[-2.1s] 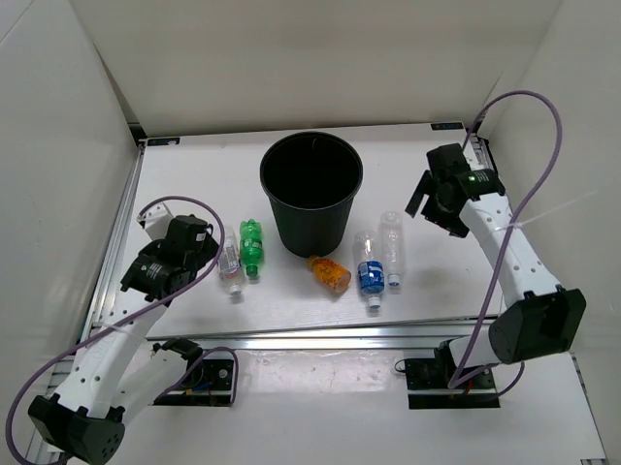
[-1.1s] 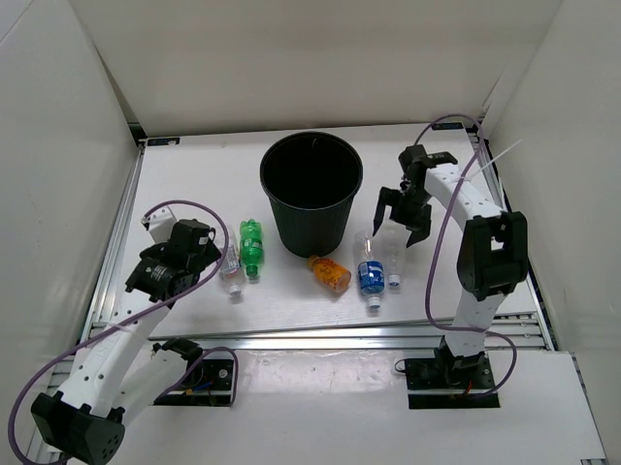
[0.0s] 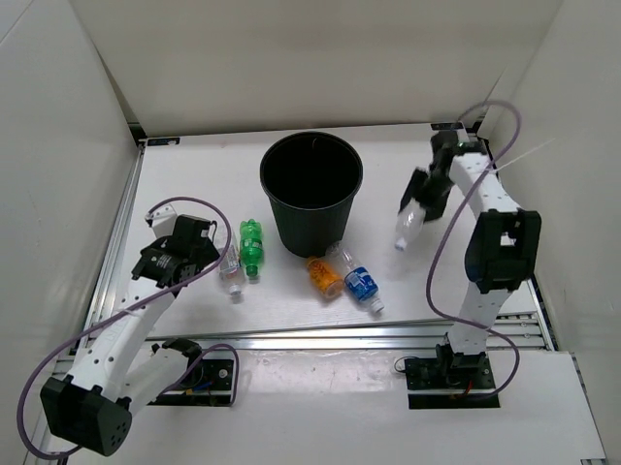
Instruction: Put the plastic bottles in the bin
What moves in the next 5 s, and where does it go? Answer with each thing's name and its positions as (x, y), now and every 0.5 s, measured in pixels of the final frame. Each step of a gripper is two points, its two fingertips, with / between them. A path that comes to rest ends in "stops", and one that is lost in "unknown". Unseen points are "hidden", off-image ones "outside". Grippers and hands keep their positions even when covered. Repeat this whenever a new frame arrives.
clear unlabeled bottle: (412, 216) (358, 127) (311, 178) (307, 191) (307, 191) (307, 191) (307, 191) (307, 191) (304, 191) stops
clear bottle with white label: (229, 260) (229, 260) (229, 260) (232, 260) (236, 254) (237, 252) (235, 253) (226, 170) (272, 154) (331, 195) (324, 208)
green bottle: (251, 247) (251, 247) (251, 247) (255, 247) (261, 246) (265, 246) (268, 246) (264, 247) (259, 248) (254, 249) (251, 250)
robot's left gripper: (173, 271)/(204, 253) (177, 271)/(207, 253) (182, 266)/(212, 249) (198, 265)/(226, 249) (207, 255)/(234, 239) (213, 239)/(241, 224) (224, 257)/(246, 248) (217, 192)/(239, 182) (271, 106)/(296, 99) (270, 131)/(308, 128) (202, 212)/(237, 200)
robot's right gripper: (400, 214)/(418, 224) (343, 98)/(360, 102) (316, 136)/(344, 138) (336, 147)/(365, 147) (352, 152)/(381, 154) (357, 156)/(386, 159) (366, 157)/(393, 162) (365, 161)/(392, 167) (371, 164)/(397, 173) (375, 207)/(402, 214) (355, 267)/(380, 271)

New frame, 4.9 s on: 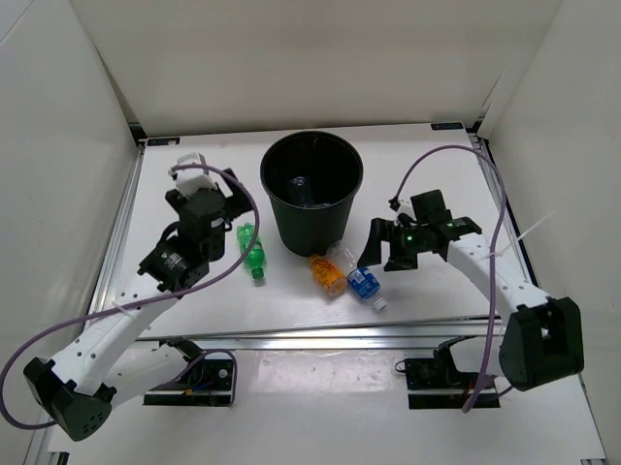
clear bottle with blue label: (356, 275) (358, 274) (372, 251) (408, 145) (335, 134) (304, 202) stops
green bottle: (251, 250) (251, 250) (252, 250) (252, 250) (251, 250) (250, 248) (244, 226) (263, 124) (314, 183) (317, 187) (317, 187)
robot's left gripper: (204, 196)/(240, 184) (189, 257)/(220, 239) (189, 268)/(217, 249) (194, 268)/(222, 249) (214, 257)/(241, 240) (229, 255)/(257, 243) (235, 238)/(254, 232) (257, 82)/(281, 78) (253, 144)/(288, 141) (177, 211)/(209, 194) (172, 239)/(204, 221)
robot's right gripper: (359, 264)/(384, 268) (349, 269)/(372, 273) (363, 263)/(381, 268) (396, 139)/(417, 147) (319, 128)/(348, 132) (359, 127)/(389, 130) (368, 152)/(400, 154) (373, 162)/(406, 166) (385, 184)/(419, 185) (355, 281)/(379, 266) (330, 274)/(350, 256)

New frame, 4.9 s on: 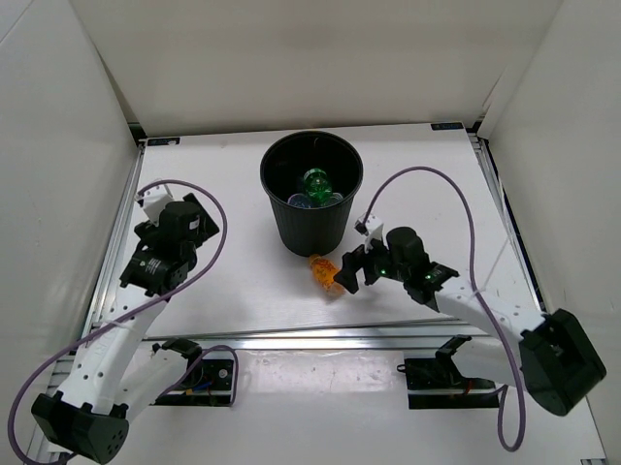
clear bottle with white label: (330, 204) (330, 204) (329, 203) (329, 202) (323, 197) stops
clear bottle with blue label: (301, 204) (301, 204) (299, 203) (299, 202) (292, 197) (288, 194) stops
green bottle: (317, 187) (317, 187) (316, 185) (316, 185) (309, 180) stops
orange bottle: (328, 275) (328, 274) (324, 274) (320, 273) (319, 272) (308, 276) (282, 296) (240, 302) (139, 301) (136, 258) (169, 229)
black bin: (311, 192) (311, 192) (310, 190) (310, 190) (304, 185) stops
robot's left gripper: (172, 237)/(204, 219) (170, 244)/(203, 226) (168, 250)/(201, 232) (170, 255)/(203, 238) (171, 257)/(204, 241) (168, 261)/(202, 246) (170, 265)/(203, 248) (230, 282)/(259, 272) (227, 310)/(256, 298) (187, 269)/(209, 240) (164, 275)/(170, 241)
robot's right gripper: (334, 276)/(355, 258) (321, 273)/(340, 257) (326, 277)/(338, 268) (342, 275)/(354, 267) (319, 280)/(337, 266) (313, 271)/(321, 264) (326, 294)/(340, 280) (306, 280)/(320, 262) (314, 282)/(328, 262) (316, 284)/(330, 264) (319, 284)/(333, 264)

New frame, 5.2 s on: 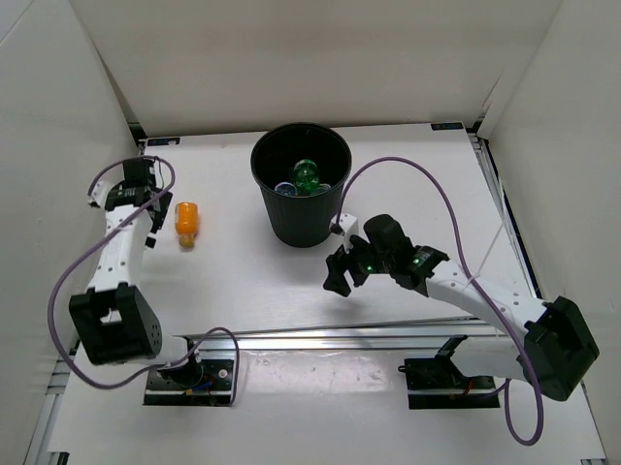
clear bottle with blue label: (286, 194) (286, 194) (286, 193) (284, 192) (284, 192) (284, 192) (282, 190) (278, 187) stops
orange bottle: (186, 223) (221, 233) (229, 255) (230, 278) (219, 296) (212, 303) (214, 300) (221, 294) (221, 285) (215, 274) (213, 274)
robot's left gripper: (151, 239)/(163, 208) (167, 236)/(187, 214) (201, 224)/(201, 224) (208, 245)/(209, 244) (177, 285)/(188, 266) (175, 311)/(189, 284) (178, 312)/(190, 284) (178, 312)/(190, 283) (163, 304)/(179, 275) (160, 313)/(176, 284) (156, 310)/(172, 280)
robot's right gripper: (324, 285)/(339, 266) (330, 272)/(347, 257) (344, 277)/(344, 277) (294, 285)/(300, 267) (267, 292)/(274, 266) (232, 277)/(243, 259) (216, 291)/(226, 277) (217, 296)/(228, 283) (221, 283)/(235, 269) (220, 283)/(235, 268) (218, 282)/(231, 267)

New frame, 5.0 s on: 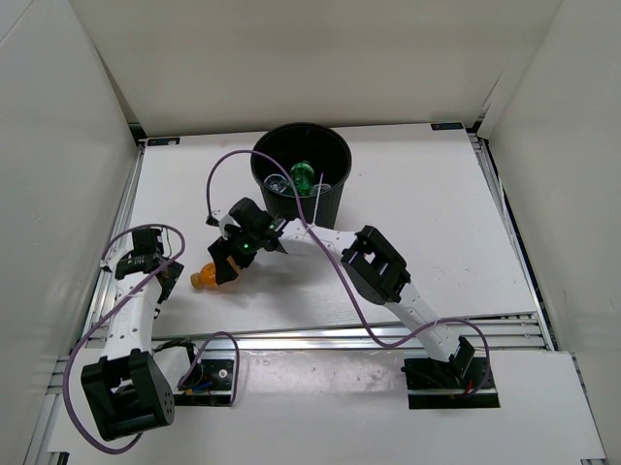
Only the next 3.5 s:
orange bottle: (213, 274) (212, 275) (216, 276) (224, 248) (249, 154) (319, 146) (324, 176) (323, 176)
robot's left gripper: (156, 310)/(172, 280) (156, 312)/(173, 282) (155, 311)/(173, 281) (155, 306)/(171, 275) (163, 300)/(181, 270) stops
robot's right gripper: (218, 282)/(231, 267) (218, 281)/(228, 268) (225, 287)/(234, 274) (233, 271)/(244, 254) (257, 165)/(278, 148) (313, 153)/(343, 142) (351, 146)/(385, 147) unknown

